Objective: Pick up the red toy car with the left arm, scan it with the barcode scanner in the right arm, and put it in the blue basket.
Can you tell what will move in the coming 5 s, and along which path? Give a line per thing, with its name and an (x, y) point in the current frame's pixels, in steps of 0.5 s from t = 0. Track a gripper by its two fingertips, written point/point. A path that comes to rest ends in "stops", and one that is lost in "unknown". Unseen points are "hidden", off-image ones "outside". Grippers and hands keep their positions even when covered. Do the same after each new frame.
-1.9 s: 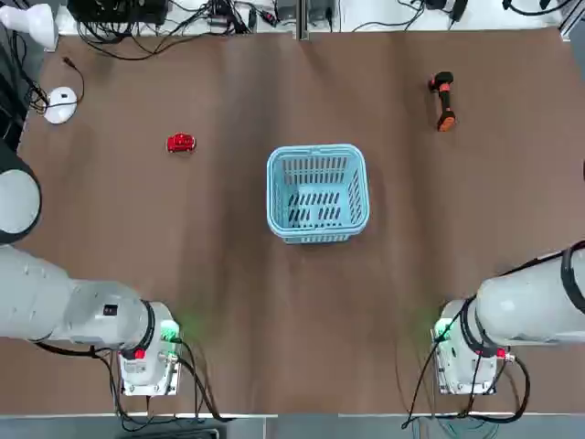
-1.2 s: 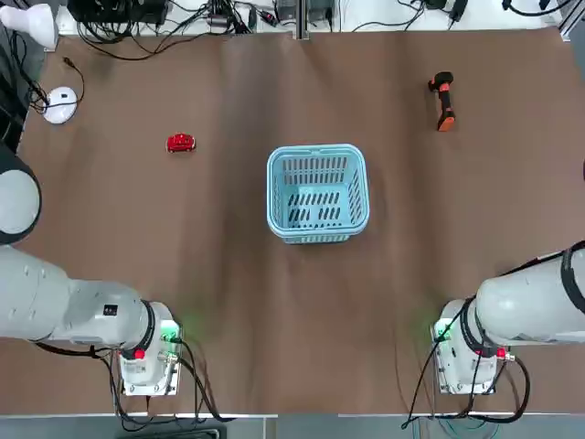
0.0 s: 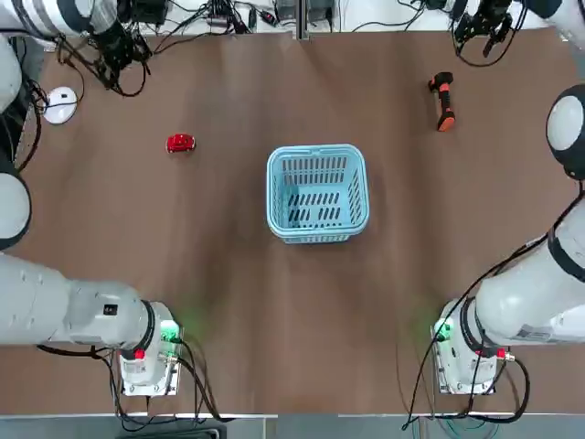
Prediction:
red toy car: (181, 143) (181, 143) (181, 143) (181, 143) (181, 143) (181, 141) (182, 132) (183, 123) (194, 94) (220, 65) (250, 57)
black and orange barcode scanner: (443, 101) (443, 101) (443, 101) (443, 101) (443, 101) (443, 100) (441, 98) (439, 95) (429, 84) (414, 67) (398, 57)
left gripper: (119, 89)/(149, 72) (139, 127)/(154, 100) (150, 139)/(162, 112) (161, 152)/(170, 125) (166, 154)/(174, 128) (171, 153)/(177, 129) (173, 143)/(179, 120) (176, 132)/(181, 111) (186, 103)/(192, 83) (212, 76)/(217, 55) (241, 69)/(245, 47)
right gripper: (456, 53)/(485, 55) (447, 69)/(473, 75) (440, 83)/(465, 86) (433, 96)/(456, 97) (436, 99)/(453, 99) (437, 100)/(449, 101) (435, 97)/(447, 99) (433, 94)/(444, 96) (424, 80)/(435, 84) (408, 61)/(419, 66) (392, 49)/(404, 55)

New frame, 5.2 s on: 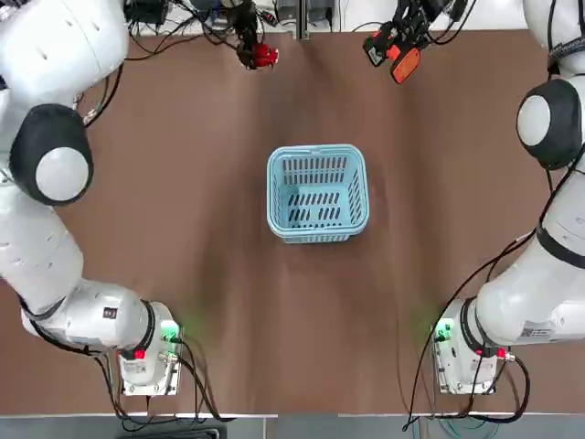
red toy car: (261, 56) (288, 69) (301, 76) (304, 80) (304, 79) (308, 87) (315, 125) (318, 157) (318, 174) (319, 187) (320, 196)
black and orange barcode scanner: (392, 54) (368, 55) (361, 56) (359, 57) (365, 68) (391, 72) (435, 58) (454, 54) (453, 61) (451, 74) (448, 90)
left gripper: (251, 69)/(256, 47) (278, 82)/(282, 59) (291, 89)/(293, 66) (294, 93)/(297, 70) (294, 91)/(297, 69) (297, 99)/(300, 77) (304, 135)/(309, 115) (309, 166)/(313, 147) (310, 183)/(315, 165) (312, 196)/(317, 178) (313, 205)/(319, 187)
right gripper: (386, 46)/(399, 52) (364, 46)/(377, 53) (357, 47)/(369, 54) (354, 48)/(367, 55) (361, 59)/(373, 66) (386, 65)/(398, 70) (429, 51)/(442, 55) (448, 48)/(461, 51) (447, 58)/(459, 60) (445, 71)/(457, 73) (442, 88)/(454, 90)

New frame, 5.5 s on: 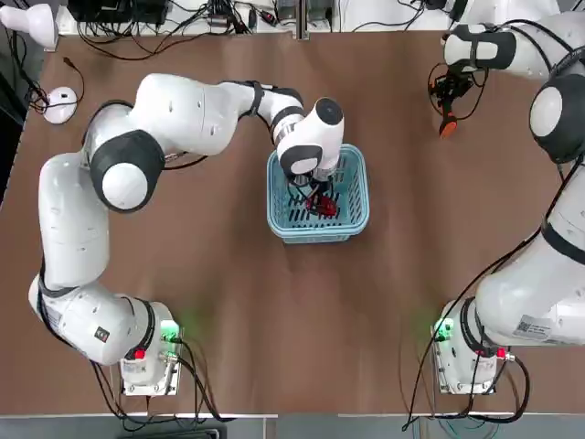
left gripper: (314, 214)/(322, 197) (316, 214)/(323, 196) (317, 214)/(325, 196) (315, 215)/(330, 197) (310, 212)/(335, 198) (305, 195)/(328, 179) (301, 174)/(318, 155) (288, 145)/(301, 122) (241, 89)/(255, 62) (185, 50)/(205, 33) (137, 26)/(163, 22)
right gripper: (440, 105)/(451, 106) (440, 107)/(451, 108) (440, 108)/(451, 109) (436, 108)/(455, 108) (437, 85)/(461, 88) (444, 60)/(473, 62) (453, 34)/(487, 34) (462, 12)/(499, 10) (475, 7)/(511, 4) (487, 7)/(525, 4) (495, 6)/(534, 4)

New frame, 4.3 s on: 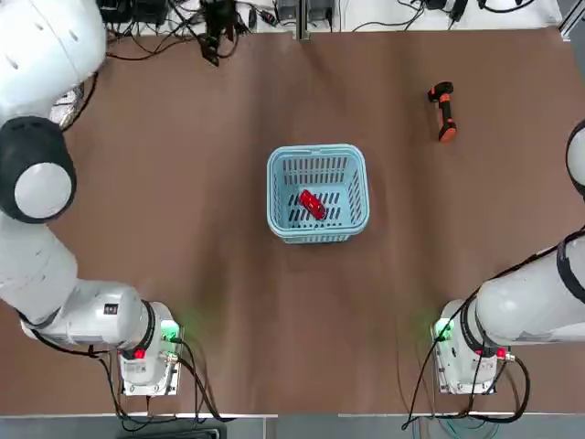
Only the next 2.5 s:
left gripper: (217, 66)/(234, 40) (137, 26)/(163, 22) outside outside (95, 33)/(135, 26) (97, 35)/(137, 27)
right gripper: (482, 7)/(519, 4) (495, 6)/(534, 5) (495, 5)/(535, 3) (489, 14)/(525, 12) (483, 24)/(515, 22) (484, 22)/(517, 20)

